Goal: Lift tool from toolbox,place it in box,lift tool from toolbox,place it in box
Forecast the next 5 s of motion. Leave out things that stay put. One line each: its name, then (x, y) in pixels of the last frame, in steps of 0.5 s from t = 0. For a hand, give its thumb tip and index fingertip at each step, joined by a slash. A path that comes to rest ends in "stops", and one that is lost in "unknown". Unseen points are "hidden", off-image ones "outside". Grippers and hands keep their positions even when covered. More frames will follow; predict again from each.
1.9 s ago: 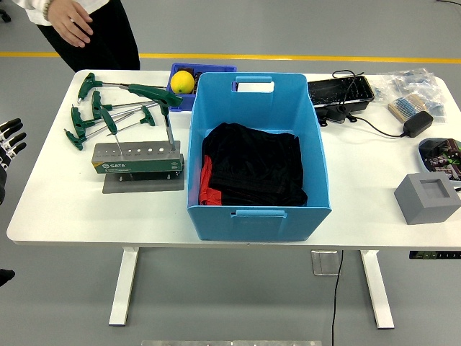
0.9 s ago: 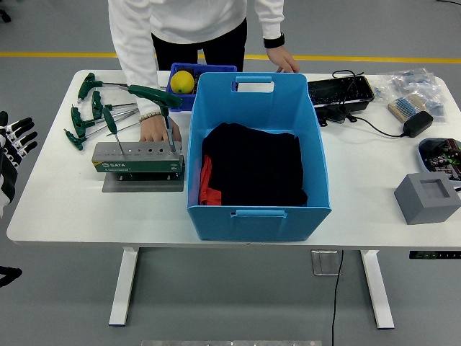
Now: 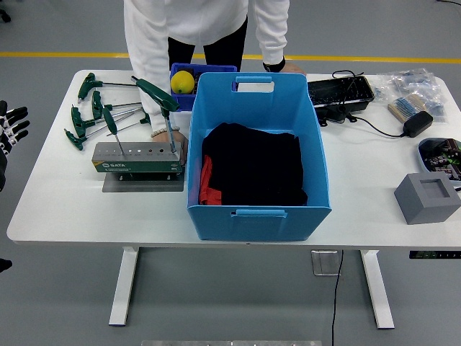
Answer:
white and black robot hand: (2, 102)/(27, 109) (63, 89)/(45, 69) (128, 97)/(113, 45) (170, 115)/(168, 60) (177, 127)/(179, 81) (177, 127)/(172, 93) (180, 124)/(166, 95) (184, 121)/(167, 94) stops

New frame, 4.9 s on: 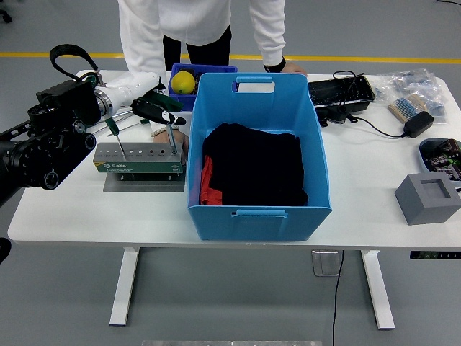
large green T-handle hex key: (164, 111) (165, 112) (165, 112) (161, 105) (160, 99) (159, 83) (153, 64) (148, 46) (164, 0) (207, 13) (237, 64)
white and black robot hand: (186, 121)/(166, 95) (187, 121)/(166, 96) (186, 122)/(166, 96) (181, 110)/(162, 87) (179, 102)/(161, 78) (179, 81)/(161, 58) (166, 63)/(154, 38) (169, 45)/(148, 19) outside (231, 2)/(212, 0) (259, 62)/(239, 35)
human hand on the left: (186, 160)/(176, 165) (187, 159)/(177, 165) (187, 157)/(177, 164) (184, 167)/(174, 160) (188, 146)/(176, 153) (188, 145)/(177, 152) (184, 137)/(168, 144) (159, 143)/(138, 147) stops
human hand on the right: (283, 75)/(299, 77) (285, 75)/(300, 77) (283, 75)/(299, 77) (282, 75)/(298, 77) (282, 75)/(298, 77) (282, 75)/(298, 77) (282, 75)/(298, 77) (290, 65)/(298, 68) (230, 68)/(241, 72) (228, 71)/(239, 73) (236, 70)/(249, 73)

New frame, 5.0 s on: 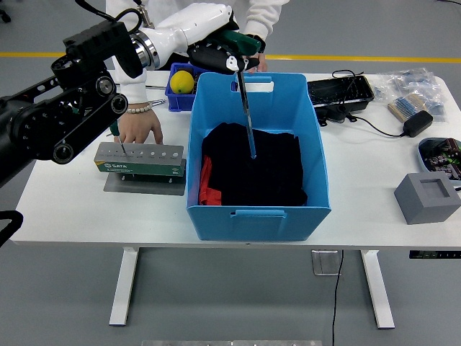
large green T-handle hex key: (237, 64) (240, 119) (234, 137) (248, 149) (267, 149) (232, 158) stops
white and black robot hand: (259, 62)/(239, 35) (260, 119)/(243, 96) (254, 138)/(237, 117) (267, 149)/(252, 125) (276, 144)/(269, 125) (279, 130)/(276, 112) (236, 123)/(233, 101) (140, 83)/(130, 66) (50, 67)/(40, 71) (55, 106)/(68, 121) (78, 119)/(102, 130)
human hand on the right: (236, 70)/(249, 73) (261, 63)/(281, 66) (277, 74)/(295, 76) stops

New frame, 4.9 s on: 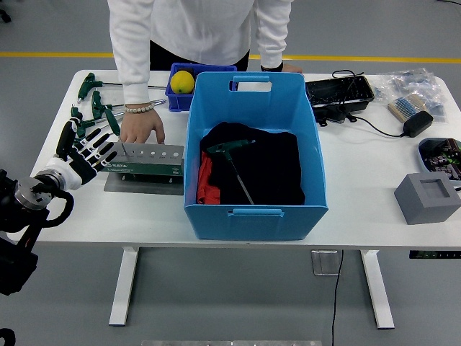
small green T-handle hex key: (115, 129) (115, 129) (115, 129) (116, 128) (116, 120) (107, 103) (113, 80) (148, 62) (205, 112) (246, 144) (260, 156)
white and black robot hand: (75, 119)/(100, 130) (89, 117)/(108, 133) (99, 115)/(116, 135) (98, 109)/(126, 129) (95, 93)/(125, 112) (84, 70)/(114, 89) (91, 45)/(119, 70) (132, 26)/(144, 58) (209, 85)/(203, 102) (262, 138)/(248, 135) (257, 149)/(242, 133)
human hand on the left: (161, 143)/(139, 149) (161, 143)/(139, 149) (161, 143)/(139, 149) (160, 143)/(139, 149) (158, 142)/(139, 147) (153, 140)/(135, 144) (151, 130)/(135, 135) (145, 91)/(139, 99) outside outside outside
human hand on the right: (277, 75)/(295, 76) (277, 75)/(295, 76) (277, 75)/(295, 76) (277, 75)/(295, 76) (277, 75)/(295, 76) (277, 75)/(295, 76) (277, 73)/(293, 75) (274, 66)/(286, 69) outside outside outside

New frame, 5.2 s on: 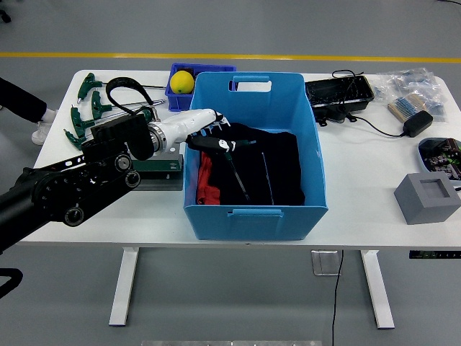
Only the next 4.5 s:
white and black robot hand: (243, 144)/(229, 125) (169, 117)/(157, 113) (18, 80)/(32, 91) (1, 122)/(12, 131) (7, 114)/(27, 118) (16, 112)/(38, 117) (18, 113)/(40, 116) (18, 114)/(38, 116) (9, 111)/(29, 111) (0, 108)/(17, 107)

